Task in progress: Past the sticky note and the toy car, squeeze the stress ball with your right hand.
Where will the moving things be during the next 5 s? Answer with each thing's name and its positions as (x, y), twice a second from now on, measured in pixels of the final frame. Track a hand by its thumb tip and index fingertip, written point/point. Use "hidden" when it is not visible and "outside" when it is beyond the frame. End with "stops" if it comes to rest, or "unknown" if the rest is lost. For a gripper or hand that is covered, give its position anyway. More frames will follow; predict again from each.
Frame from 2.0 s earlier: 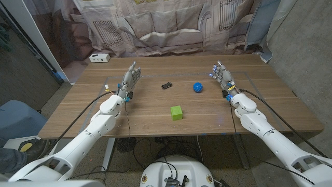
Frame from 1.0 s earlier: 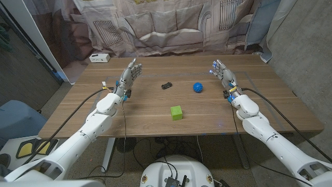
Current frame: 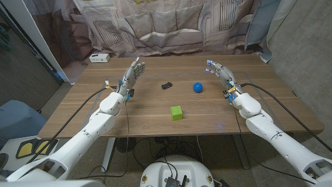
right robot hand: (210, 64)/(208, 61) (206, 65)/(207, 61) (203, 68)/(208, 60) (199, 72)/(205, 61) (196, 75)/(202, 62) (195, 76)/(202, 63) (194, 79)/(200, 64) (193, 82)/(199, 67) (193, 84)/(197, 69) (193, 85)/(196, 70) (193, 86)/(195, 71)

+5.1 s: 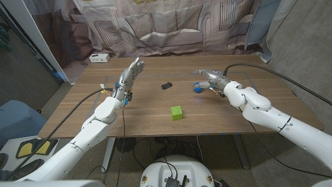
right robot hand: (193, 86)/(195, 72) (193, 88)/(195, 73) (194, 89)/(195, 74) (194, 90)/(195, 76) (196, 91)/(195, 77) (196, 92)/(195, 79) stops

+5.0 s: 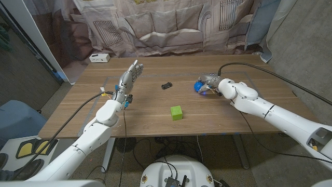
blue spiky stress ball: (199, 86) (200, 82) (201, 78) (201, 72) (200, 67) (201, 66) stops
right robot hand: (199, 92)/(197, 81) (200, 88)/(198, 77) (201, 83)/(199, 72) (200, 78)/(200, 66) (200, 73)/(199, 61) stops

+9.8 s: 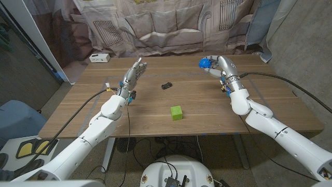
blue spiky stress ball: (205, 63) (205, 63) (205, 62) (205, 62) (205, 63) (204, 63) (204, 64) (204, 65) (202, 66) (200, 67) (199, 69)
right robot hand: (204, 69)/(204, 58) (204, 69)/(204, 57) (204, 68)/(203, 57) (204, 68)/(203, 57) (203, 69)/(203, 57) (200, 69)/(203, 57) (200, 70)/(203, 58) (200, 71)/(203, 59) (198, 72)/(201, 60) (197, 73)/(200, 62) (196, 75)/(199, 63)

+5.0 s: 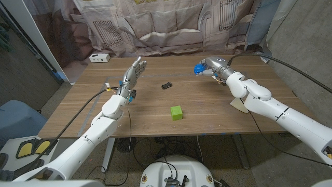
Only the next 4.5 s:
blue spiky stress ball: (199, 69) (199, 72) (199, 75) (200, 77) (201, 80) (201, 82) stops
right robot hand: (196, 75)/(199, 63) (196, 77)/(199, 66) (197, 80)/(199, 68) (197, 82)/(200, 71) (199, 85)/(201, 73) (200, 88)/(201, 76) (200, 89)/(201, 77) stops

